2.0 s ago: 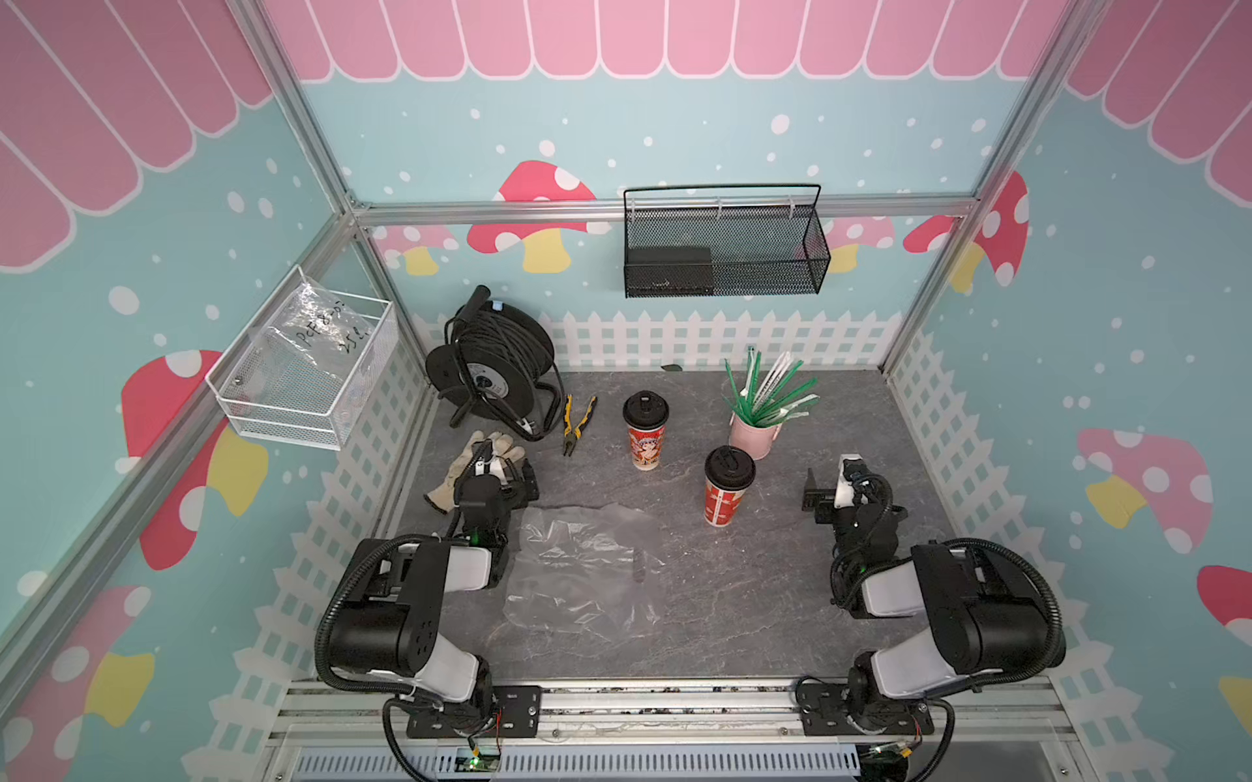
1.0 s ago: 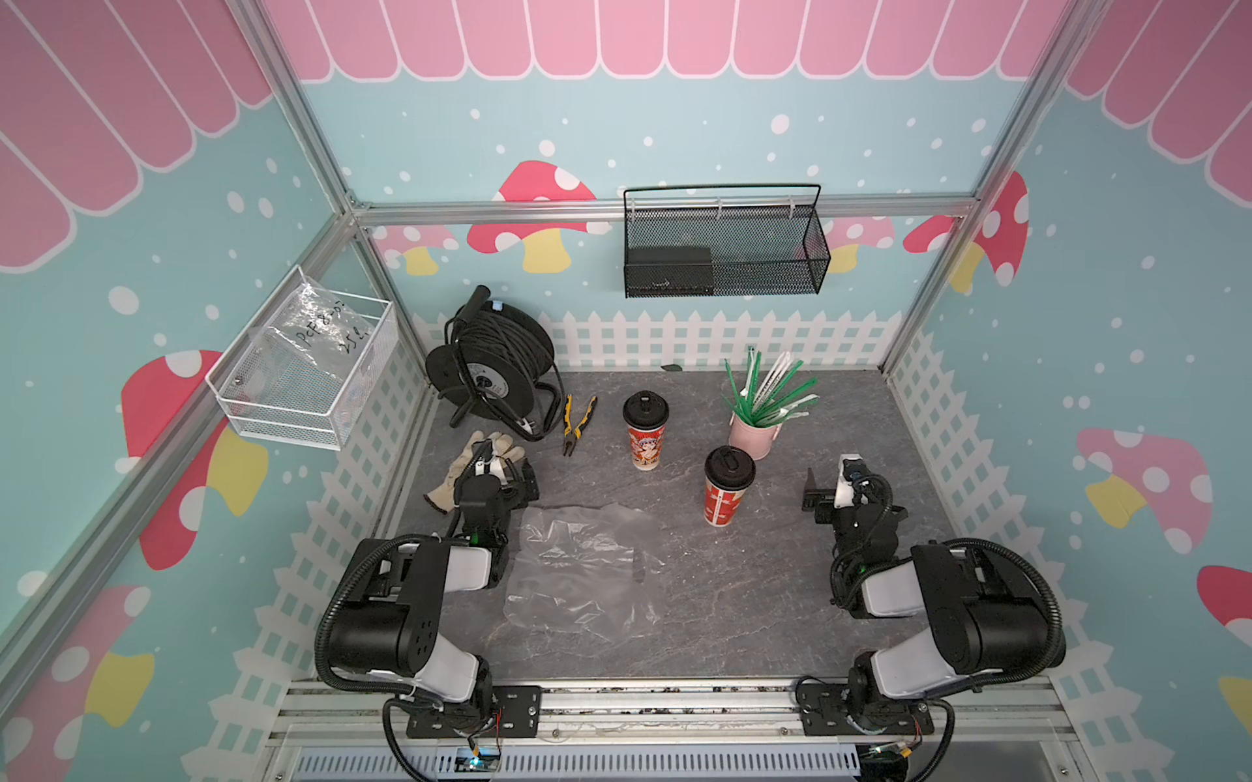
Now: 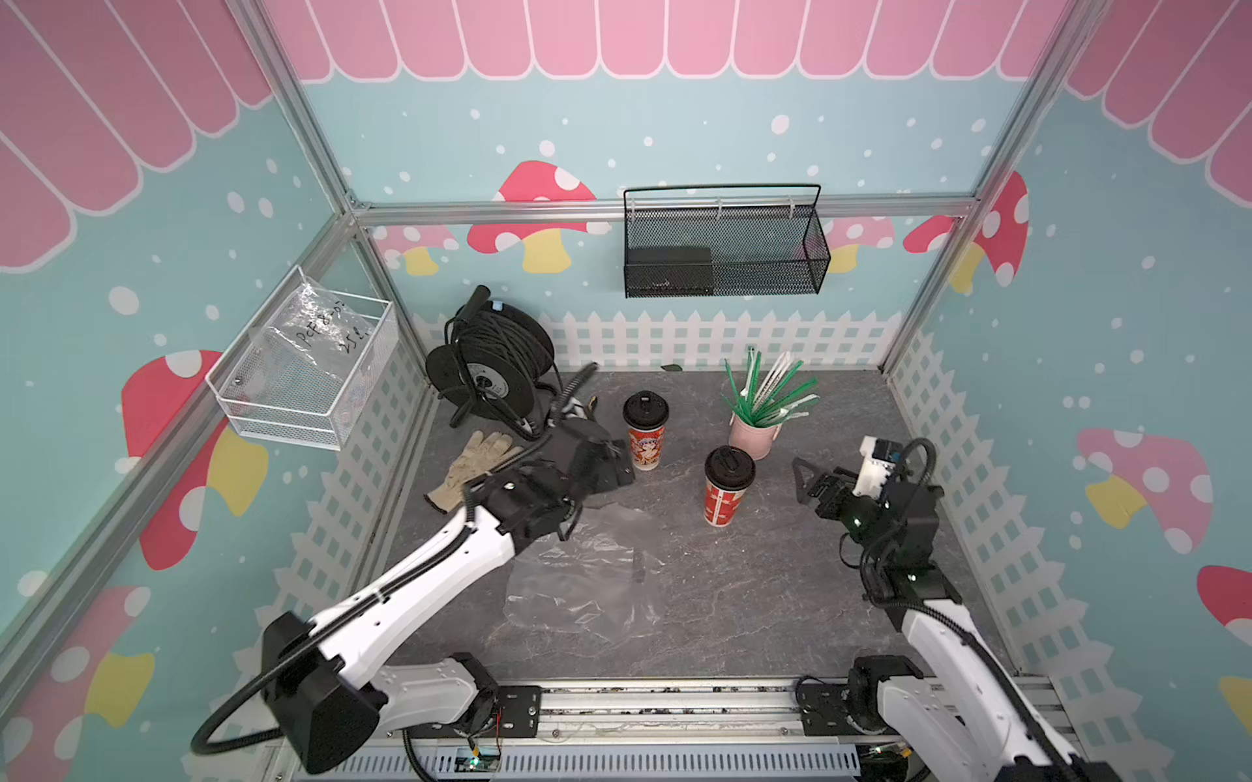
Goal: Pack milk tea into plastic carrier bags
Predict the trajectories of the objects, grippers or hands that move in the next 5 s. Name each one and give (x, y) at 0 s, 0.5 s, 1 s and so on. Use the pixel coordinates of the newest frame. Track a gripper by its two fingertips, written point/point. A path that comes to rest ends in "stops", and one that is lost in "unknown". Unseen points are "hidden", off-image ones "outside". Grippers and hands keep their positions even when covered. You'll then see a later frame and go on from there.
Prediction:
clear plastic carrier bag: (581, 579) (581, 579) (581, 579) (581, 575) (626, 516) (630, 491) (619, 505) (615, 508) (624, 504) (642, 493) (628, 497)
robot's left gripper: (574, 461)/(624, 450) (635, 547)/(665, 548) (646, 558)/(666, 558) (649, 546)/(649, 546) (621, 484)/(621, 484) (608, 469)/(608, 469) (596, 482)/(596, 482) (593, 484)/(593, 484) (582, 491)/(598, 479) (587, 497)/(612, 479) (587, 488)/(598, 481)
robot's right gripper: (796, 460)/(833, 470) (773, 486)/(813, 495) (770, 495)/(810, 504) (764, 497)/(802, 505) (701, 483)/(734, 472) (656, 482)/(678, 475) (658, 464)/(662, 463) (624, 476)/(653, 462) (636, 470)/(637, 470) (640, 464)/(641, 463) (631, 460)/(633, 459)

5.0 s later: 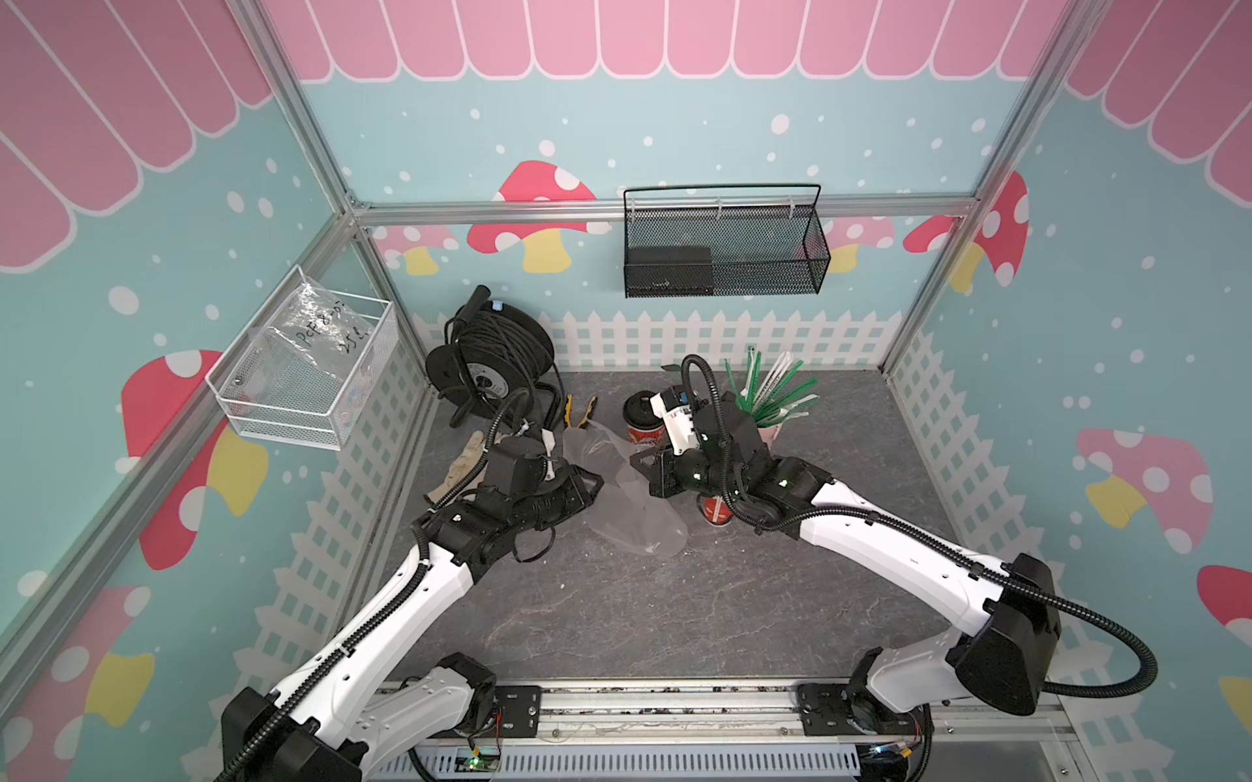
red milk tea cup with black lid: (726, 485) (726, 485) (726, 485) (726, 485) (726, 485) (726, 485) (728, 485) (715, 456) (667, 404) (636, 450) (627, 481)
robot's left gripper: (589, 490)/(602, 481) (591, 481)/(591, 481) (593, 473)/(593, 473) (607, 464)/(607, 464) (596, 468)/(596, 468) stops
robot's right gripper: (632, 460)/(633, 460) (637, 465)/(644, 463) (690, 463)/(740, 444) (719, 482)/(767, 470) (709, 481)/(756, 469) (707, 484)/(753, 473) (707, 476)/(749, 466) (704, 456)/(743, 443) (659, 412)/(699, 381) (625, 463)/(659, 430) (616, 487)/(648, 456)

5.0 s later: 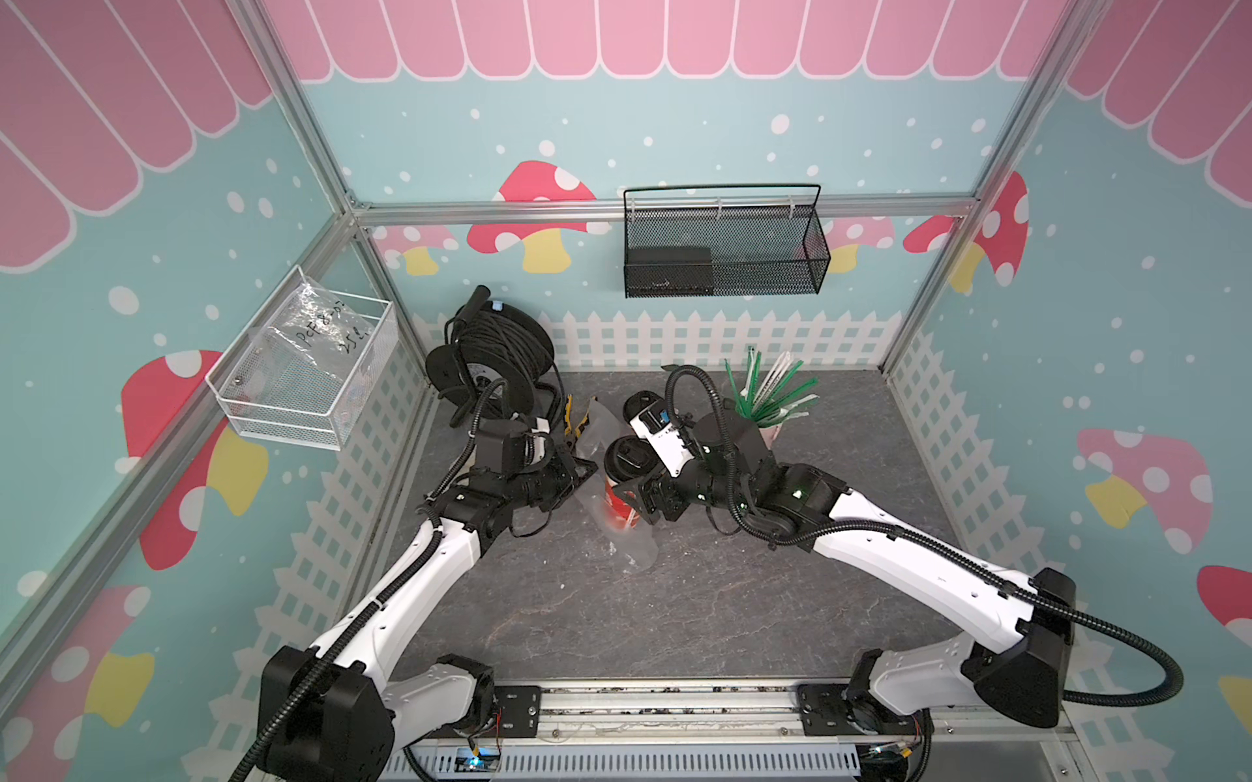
red milk tea cup with black lid: (626, 483) (624, 493) (624, 498) (626, 508) (624, 510) (625, 512) (630, 512) (632, 514) (630, 506) (627, 527) (632, 529)
robot's right gripper: (615, 488)/(647, 457) (613, 499)/(645, 471) (611, 501)/(644, 473) (614, 517)/(646, 488) (610, 519)/(645, 484) (611, 512)/(646, 474) (659, 456)/(696, 436) (663, 470)/(664, 469) (664, 444)/(665, 444) (677, 478)/(678, 478) (671, 480)/(685, 476)

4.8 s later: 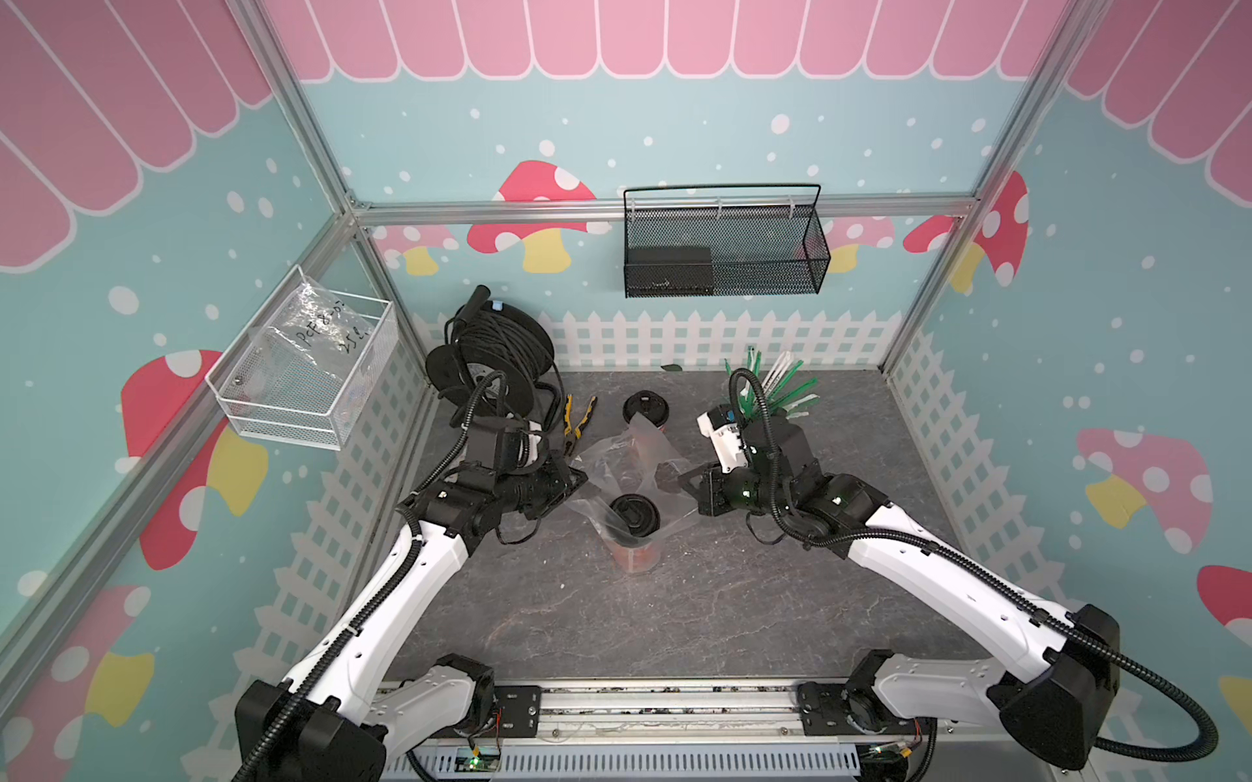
red milk tea cup with cartoon print: (646, 430) (646, 430) (646, 430) (646, 430) (646, 430) (646, 430) (646, 429) (650, 420) (663, 354) (631, 404) (613, 436)
robot's right gripper: (679, 480)/(681, 480) (664, 450)/(696, 437) (666, 409)/(703, 398) (650, 409)/(687, 395) (635, 415)/(672, 399) (630, 418)/(667, 402) (624, 418)/(658, 403) (630, 411)/(663, 396) (647, 362)/(686, 334) (599, 418)/(629, 385) (599, 438)/(629, 410)

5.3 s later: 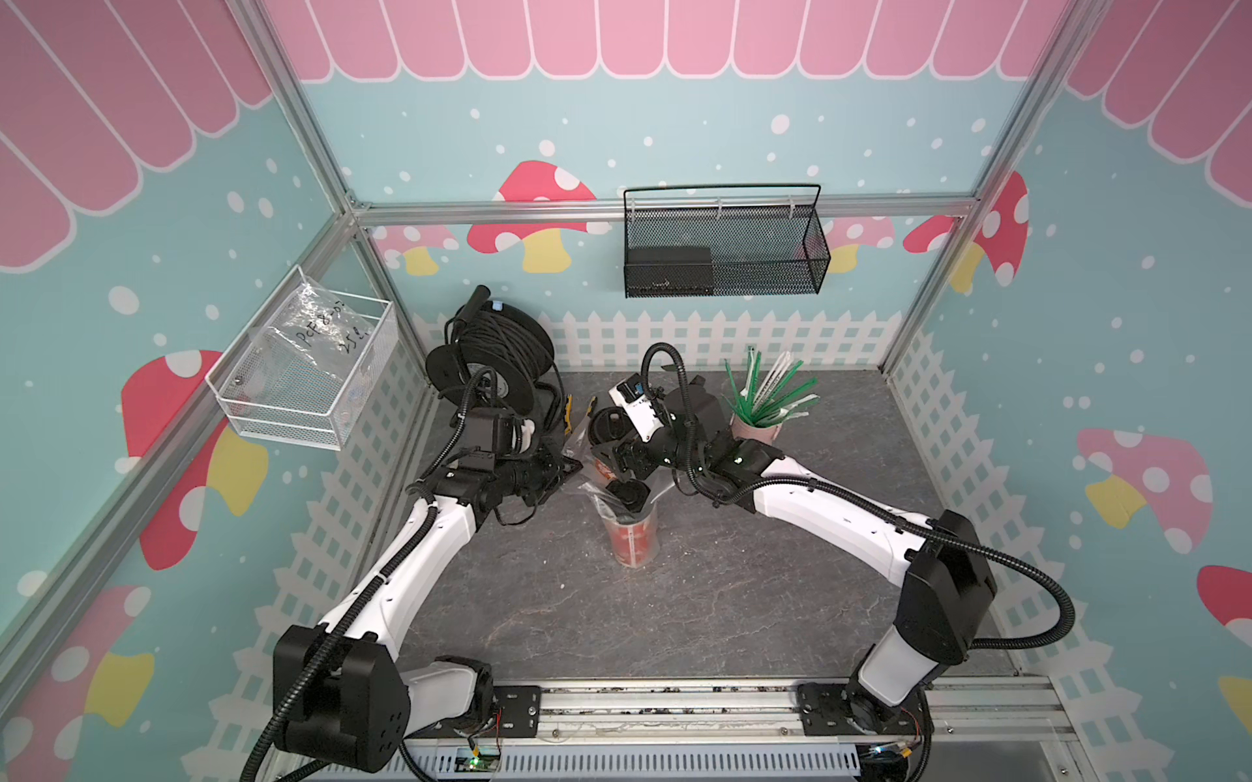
clear plastic carrier bag: (624, 489) (624, 489) (624, 489) (619, 485) (617, 476) (629, 468) (642, 471) (648, 477) stops
red milk tea cup with black lid: (628, 522) (628, 522) (628, 522) (625, 520) (628, 515) (640, 509) (650, 513) (650, 522) (654, 527) stops
red milk tea cup with cartoon print: (610, 444) (601, 469) (597, 471) (597, 471) (601, 463) (618, 455) (633, 459) (638, 465) stops
robot's left gripper: (581, 466)/(581, 466) (581, 466)/(581, 466) (581, 464)/(581, 464) (582, 460)/(582, 460) (584, 453)/(584, 453) (598, 441)/(598, 441) (607, 453)/(607, 453) (628, 453)/(628, 453) (619, 469)/(619, 469) stops
robot's right gripper: (594, 449)/(625, 422) (589, 452)/(626, 422) (605, 437)/(645, 408) (618, 451)/(653, 431) (632, 447)/(633, 446) (649, 430)/(650, 429) (680, 424)/(681, 424) (687, 435)/(689, 434) (686, 449)/(688, 448) (687, 439)/(688, 439) (670, 435)/(700, 420)

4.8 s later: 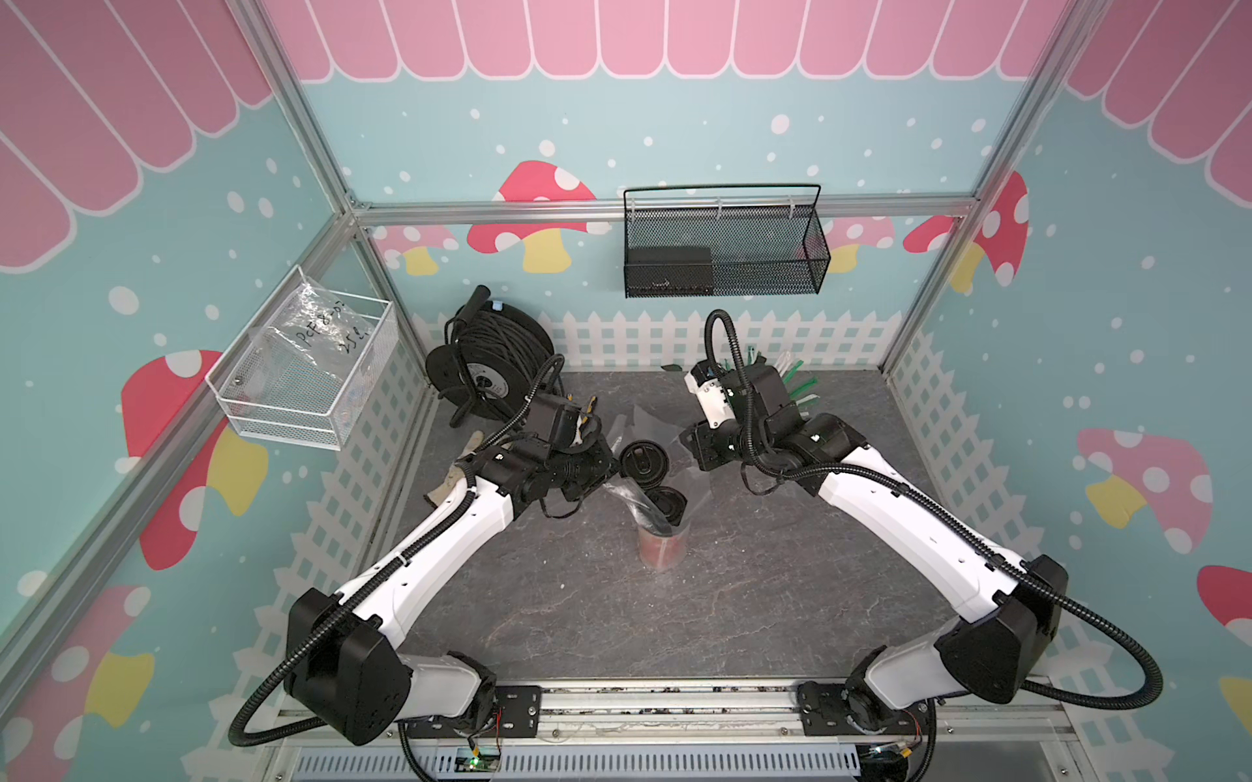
red milk tea cup with cartoon print: (642, 475) (636, 473) (634, 471) (630, 466) (630, 469) (632, 475) (632, 477) (638, 462) (643, 450) stops
robot's right gripper: (681, 437)/(693, 433) (649, 453)/(682, 434) (639, 458)/(665, 445) (641, 449)/(660, 441) (653, 437)/(655, 437) (669, 456)/(671, 456) (658, 455)/(663, 453) (665, 444)/(667, 444) (669, 449)/(678, 445) (644, 459)/(677, 443) (635, 455)/(670, 439)

